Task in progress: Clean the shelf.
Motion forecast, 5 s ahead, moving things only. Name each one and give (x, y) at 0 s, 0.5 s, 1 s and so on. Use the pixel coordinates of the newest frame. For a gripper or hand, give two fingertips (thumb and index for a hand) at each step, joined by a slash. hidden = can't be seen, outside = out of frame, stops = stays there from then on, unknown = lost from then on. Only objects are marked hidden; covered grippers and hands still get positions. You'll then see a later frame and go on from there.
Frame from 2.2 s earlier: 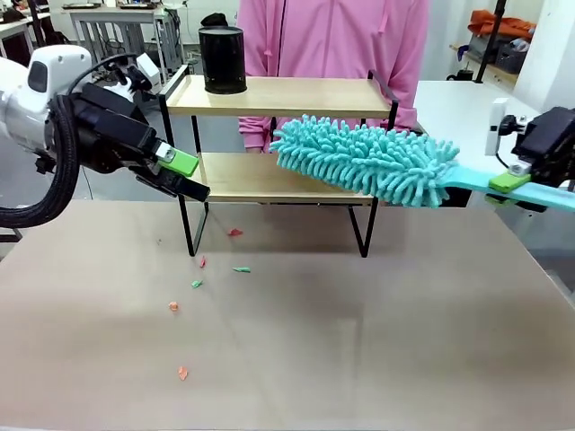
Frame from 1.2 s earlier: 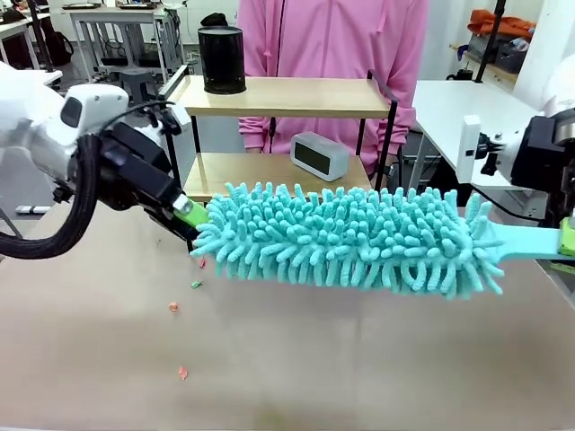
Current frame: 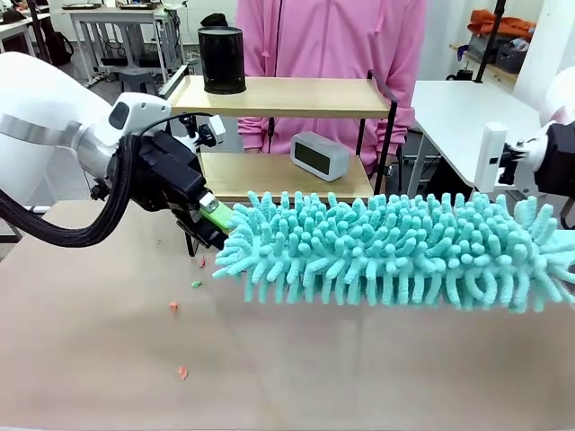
turquoise microfiber duster: (449, 251) (434, 256) (420, 255) (418, 256) (418, 257) (419, 258) (418, 259) (416, 261) (416, 260) (358, 217) (235, 145)
robot's left gripper: (235, 228)/(243, 254) (231, 201)/(241, 240) (243, 218)/(257, 265) (257, 248)/(271, 293) (264, 252)/(277, 293) (279, 267)/(285, 290) (284, 282)/(286, 289) (284, 282)/(286, 288) (284, 281)/(287, 288) (258, 249)/(261, 256) (165, 184)/(169, 192)
robot's right gripper: outside outside outside outside outside outside outside (569, 275)/outside (545, 259)/outside (490, 200)/(510, 149) (547, 184)/(571, 131)

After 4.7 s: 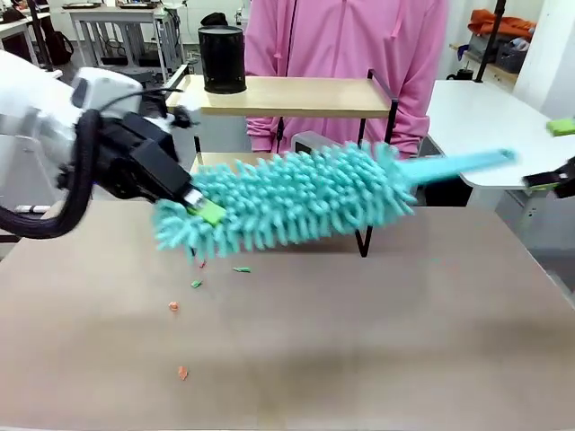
turquoise microfiber duster: (319, 191) (180, 115) (124, 109) (69, 103) (53, 111) (64, 128) (74, 145) (76, 147) (109, 116) (171, 82) (241, 47)
hand on the left: outside outside outside outside outside outside (131, 122)/(127, 124) (131, 121)/(127, 123) (164, 111)/(162, 119) (211, 110)/(213, 118) (262, 111)/(269, 119)
robot's left gripper: (226, 223)/(229, 231) (109, 163)/(115, 170) outside outside (46, 159)/(47, 168) (50, 159)/(51, 168) (50, 159)/(51, 168) (42, 141)/(46, 184) (43, 143)/(46, 183) (54, 168)/(57, 216) (112, 170)/(118, 220)
robot's right gripper: (522, 183)/(544, 131) (533, 185)/(555, 131) (531, 183)/(553, 129) (531, 183)/(553, 130) (531, 183)/(553, 130) (531, 183)/(553, 130) (531, 183)/(553, 130) (531, 183)/(554, 130) (531, 183)/(554, 130) (531, 183)/(553, 130) (465, 241)/(481, 192)

